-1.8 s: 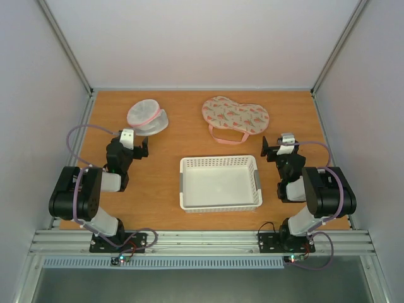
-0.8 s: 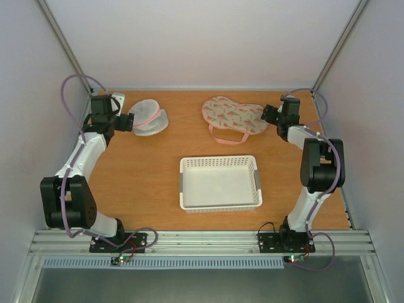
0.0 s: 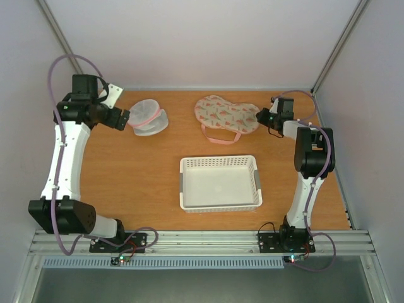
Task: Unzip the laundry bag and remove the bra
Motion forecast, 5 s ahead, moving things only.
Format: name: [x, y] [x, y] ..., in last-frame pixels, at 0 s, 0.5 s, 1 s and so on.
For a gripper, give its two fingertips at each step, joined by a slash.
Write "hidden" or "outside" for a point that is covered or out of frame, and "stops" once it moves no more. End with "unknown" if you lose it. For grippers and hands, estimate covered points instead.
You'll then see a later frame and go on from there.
floral mesh laundry bag: [227, 116] [204, 126] [188, 118] [175, 135] [168, 148] [162, 140] [145, 119] [120, 92] [126, 95] [134, 91] [132, 114]
robot's left gripper: [106, 107]/[129, 119] [133, 106]/[154, 116] [135, 103]/[153, 116] [153, 105]/[161, 132] [161, 112]/[167, 133] [167, 124]/[167, 125] [131, 96]/[132, 96] [92, 77]/[92, 77] [96, 83]/[96, 83] [81, 94]/[108, 80] [56, 74]/[92, 70]
robot's right gripper: [256, 110]/[257, 111] [228, 106]/[228, 106] [207, 95]/[207, 95] [195, 105]/[195, 105] [183, 117]/[183, 117] [181, 114]/[181, 113] [171, 103]/[187, 77] [133, 154]/[147, 128] [141, 128]/[151, 118] [158, 119]/[158, 119] [168, 128]/[168, 128]

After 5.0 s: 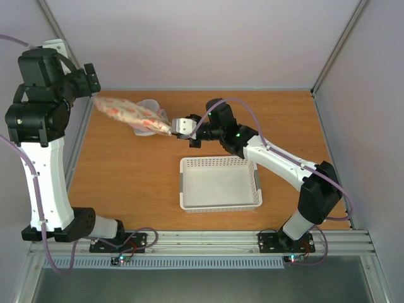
floral mesh laundry bag: [132, 116] [140, 134] [142, 139] [140, 133] [137, 106] [141, 96] [144, 96] [143, 96] [143, 102] [144, 117] [149, 133]
robot's left gripper: [56, 74]/[93, 70] [150, 135]/[155, 165] [156, 136]/[156, 158] [155, 147]/[155, 147] [147, 116]/[147, 116] [157, 111]/[157, 111] [157, 110]/[157, 110] [156, 110]/[156, 110] [156, 114]/[156, 114] [156, 130]/[156, 130] [157, 145]/[157, 145]
robot's right gripper: [168, 128]/[168, 128] [170, 137]/[170, 137] [172, 145]/[171, 144] [172, 140]/[172, 122] [172, 117]/[178, 105] [168, 128]/[172, 114] [166, 126]/[171, 115] [171, 117]/[171, 117] [172, 120]/[172, 120] [182, 123]/[182, 123] [182, 132]/[182, 132]

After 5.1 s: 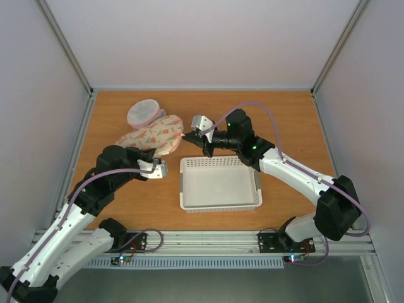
floral mesh laundry bag: [150, 137] [155, 160] [153, 156] [152, 160] [151, 157] [153, 154] [151, 156] [151, 159] [149, 158] [155, 158] [156, 162]
robot's left gripper: [157, 152]/[157, 152] [152, 147]/[161, 167] [152, 146]/[162, 162] [155, 148]/[162, 157] [156, 152]/[156, 152] [156, 153]/[156, 153] [147, 144]/[159, 160] [149, 145]/[158, 156] [153, 152]/[153, 152] [154, 155]/[154, 155] [146, 147]/[158, 166]
robot's right gripper: [182, 135]/[182, 135] [171, 146]/[171, 146] [162, 145]/[162, 145] [159, 147]/[159, 147] [162, 144]/[162, 144] [181, 134]/[181, 134] [172, 139]/[172, 139] [158, 145]/[158, 145] [163, 145]/[163, 145] [179, 143]/[179, 143] [167, 146]/[167, 146]

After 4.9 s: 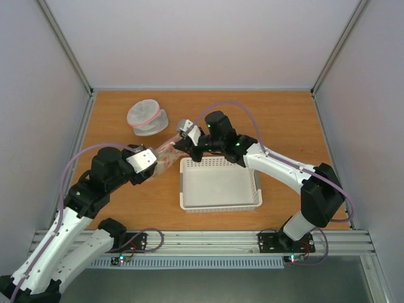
floral mesh laundry bag: [157, 160] [152, 171] [151, 173] [156, 168] [161, 164] [159, 168] [154, 175] [150, 173] [152, 171] [155, 170] [157, 170]
dark green bra: hidden hidden hidden hidden [163, 161] [158, 168] [152, 175] hidden hidden hidden [157, 172]
robot's left gripper: [146, 147]/[157, 164] [148, 146]/[158, 161] [153, 159]/[155, 162] [152, 162]/[152, 162] [151, 162]/[152, 165] [149, 159]/[160, 181] [154, 152]/[168, 169] [160, 158]/[160, 158] [158, 163]/[158, 163] [157, 166]/[157, 166] [157, 166]/[164, 187]
robot's right gripper: [171, 144]/[171, 144] [159, 153]/[159, 153] [159, 157]/[159, 157] [173, 150]/[173, 150] [185, 141]/[185, 141] [168, 148]/[168, 148] [162, 153]/[162, 153] [162, 153]/[162, 153] [177, 145]/[177, 145] [187, 142]/[187, 142] [178, 147]/[178, 147]

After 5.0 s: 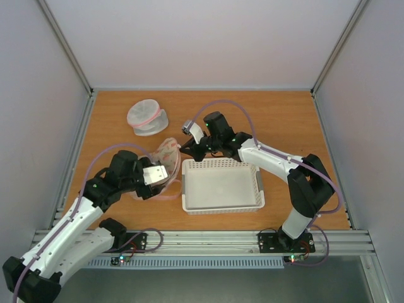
floral mesh laundry bag: [157, 170] [157, 171] [157, 167] [161, 157] [159, 159] [156, 162] [152, 158] [147, 162] [152, 169] [148, 168] [147, 168]
robot's left gripper: [158, 166]/[165, 187] [168, 156]/[179, 173] [174, 155]/[176, 158] [170, 163]/[170, 163] [169, 167]/[169, 167] [168, 166]/[168, 166] [162, 171]/[162, 171] [163, 181]/[163, 194] [122, 140]/[146, 152] [83, 178]/[102, 160] [78, 181]/[95, 161]
robot's right gripper: [178, 147]/[178, 147] [176, 148]/[176, 148] [176, 150]/[176, 150] [188, 144]/[188, 144] [190, 149]/[190, 149] [188, 151]/[188, 150] [186, 147]/[191, 139] [174, 160]/[179, 151] [163, 143]/[170, 135] [126, 178]/[140, 158] [125, 183]/[137, 163]

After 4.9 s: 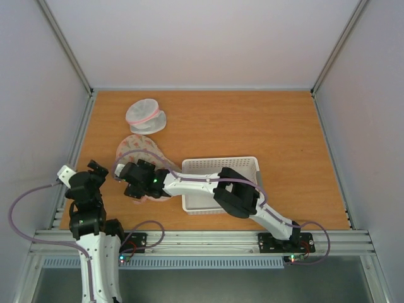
floral mesh laundry bag: [147, 168] [147, 167] [148, 167] [149, 163] [150, 160] [151, 158] [150, 158] [152, 159] stops
dark green bra: hidden hidden [148, 170] [148, 169] [149, 167] [149, 167] [147, 169] [145, 174] [145, 177] stops
robot's left gripper: [78, 181]/[94, 161] [79, 179]/[95, 160] [81, 178]/[97, 159] [96, 180]/[110, 162] [111, 178]/[121, 164] [116, 171]/[124, 164] [119, 170]/[119, 170] [111, 192]/[122, 179] [99, 166]/[119, 153] [122, 152]/[137, 150] [124, 155]/[138, 159]
robot's right gripper: [124, 184]/[136, 164] [131, 173]/[137, 164] [135, 165]/[135, 165] [141, 146]/[141, 146] [150, 133]/[150, 133] [158, 130]/[158, 130] [158, 125]/[159, 125] [149, 121]/[159, 115] [155, 107]/[175, 96] [148, 163]/[163, 150] [152, 179]/[166, 167]

